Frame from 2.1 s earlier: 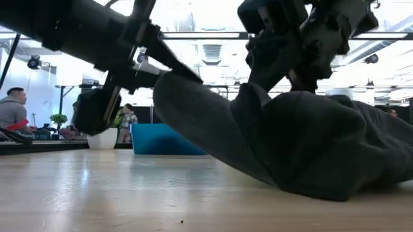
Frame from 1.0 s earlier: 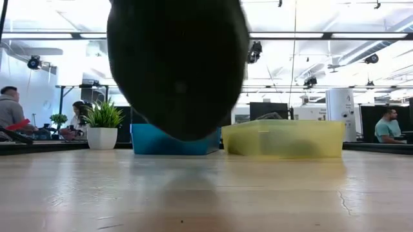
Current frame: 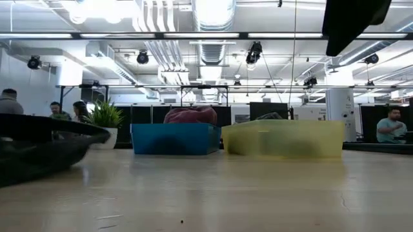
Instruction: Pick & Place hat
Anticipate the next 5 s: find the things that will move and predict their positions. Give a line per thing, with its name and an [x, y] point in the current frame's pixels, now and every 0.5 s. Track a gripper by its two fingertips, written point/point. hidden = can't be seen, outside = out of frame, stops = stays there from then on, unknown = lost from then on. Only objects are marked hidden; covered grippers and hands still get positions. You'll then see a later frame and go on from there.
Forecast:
dark gray baseball cap: [19, 148] [119, 68] [124, 55] [129, 42] [113, 52] [72, 84] [85, 73] [94, 69] [94, 70] [98, 68] [105, 64]
robot's right gripper: [330, 36]/[333, 55] [317, 80]/[319, 104] [302, 112]/[311, 123] [211, 129]/[230, 157] [167, 73]/[181, 105] [183, 88]/[202, 110] [218, 138]/[236, 150] [150, 2]/[166, 41] [30, 64]/[72, 106] [87, 61]/[119, 89] [194, 155]/[215, 157]

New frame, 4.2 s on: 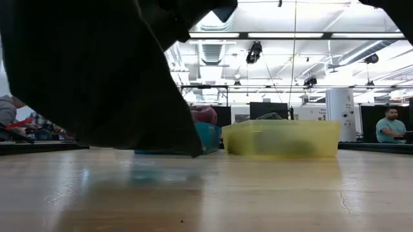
dark gray baseball cap: [94, 71] [100, 66] [107, 62] [116, 54] [130, 36] [148, 31] [163, 36] [188, 57] [203, 82] [203, 91] [203, 100]
robot's left gripper: outside outside outside outside outside outside outside outside [118, 10]/[117, 11] [120, 56]/[119, 57] [135, 49]/[134, 50]
robot's right gripper: [23, 93]/[70, 126] [155, 88]/[175, 103] [161, 156]/[186, 164] [190, 144]/[207, 148] [219, 106]/[234, 125] [212, 97]/[229, 121] [194, 34]/[210, 69] [144, 51]/[171, 90] [164, 103]/[194, 127] [210, 93]/[231, 104] [216, 135]/[236, 141]

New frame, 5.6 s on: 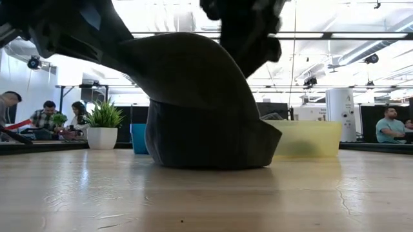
dark gray baseball cap: [200, 105] [197, 104] [195, 97] [192, 89] [196, 90] [229, 82] [258, 86] [225, 126] [208, 145] [206, 148] [226, 155]
robot's left gripper: [139, 56]/[139, 57] [140, 55]/[139, 56] [134, 51]/[134, 52] [151, 30]/[150, 31] [160, 16]/[159, 15] outside [169, 61]/[169, 60] [155, 101]/[155, 100] [148, 111]/[149, 110] [142, 118]/[143, 117] [159, 125]/[159, 124]
robot's right gripper: [219, 79]/[231, 90] [309, 108]/[286, 104] [306, 110]/[298, 108] [311, 116]/[305, 115] [343, 142]/[341, 148] [411, 67]/outside [409, 22]/outside [341, 94]/[374, 142] [290, 116]/[322, 163] [269, 137]/[305, 179] [242, 122]/[272, 158]

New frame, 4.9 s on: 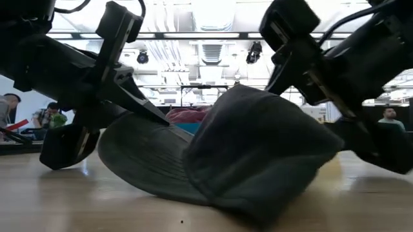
dark gray baseball cap: [227, 156] [220, 150] [216, 146] [211, 138] [206, 127] [216, 115] [261, 74] [281, 72] [287, 85] [294, 97] [284, 108]
robot's left gripper: [156, 126]/[156, 125] [153, 123]/[154, 121] [153, 122]/[154, 119] [150, 96]/[152, 90] [155, 98]/[162, 84] [150, 78]/[163, 52] [165, 24]/outside [200, 14]/outside [203, 2]/outside [198, 11]/outside [198, 19]/outside
robot's right gripper: [244, 126]/[274, 163] [265, 117]/[292, 153] [262, 104]/[269, 116] [281, 105]/[281, 105] [267, 68]/[267, 68] [266, 65]/[266, 65] [279, 36]/[279, 36] [281, 22]/[281, 22] [281, 46]/[281, 46] [278, 63]/[278, 63] [259, 75]/[259, 75]

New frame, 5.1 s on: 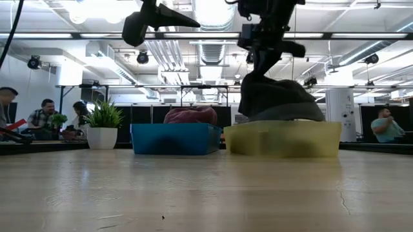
dark gray baseball cap: [281, 110] [268, 116] [268, 117] [268, 118] [268, 120] [270, 123] [271, 125] stops
robot's left gripper: [198, 20]/outside [196, 27]/[209, 3] [196, 27]/[209, 2] [213, 28]/[224, 3] [223, 76]/[234, 62] [226, 104]/[235, 98] [241, 120]/[250, 117] [236, 121]/[245, 119] [231, 109]/[241, 107] [228, 91]/[238, 87] [235, 39]/[243, 21]
robot's right gripper: [257, 79]/[257, 79] [251, 87]/[251, 87] [250, 101]/[249, 101] [254, 97]/[250, 97] [266, 79]/[265, 80] [303, 107]/[306, 107] [290, 120]/[294, 120] [284, 135]/[286, 133] [289, 122]/[290, 119] [295, 108]/[297, 105] [298, 50]/[299, 58]

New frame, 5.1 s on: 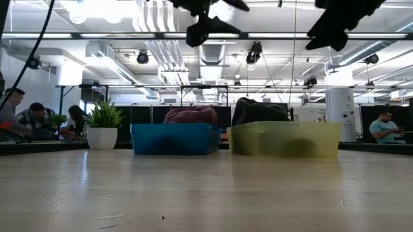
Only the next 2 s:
robot's left gripper: [238, 30]/[245, 10] outside outside outside outside
robot's right gripper: [305, 40]/[304, 51] outside/[354, 24] [384, 7]/[364, 33] [383, 16]/[363, 40] outside/[338, 3]

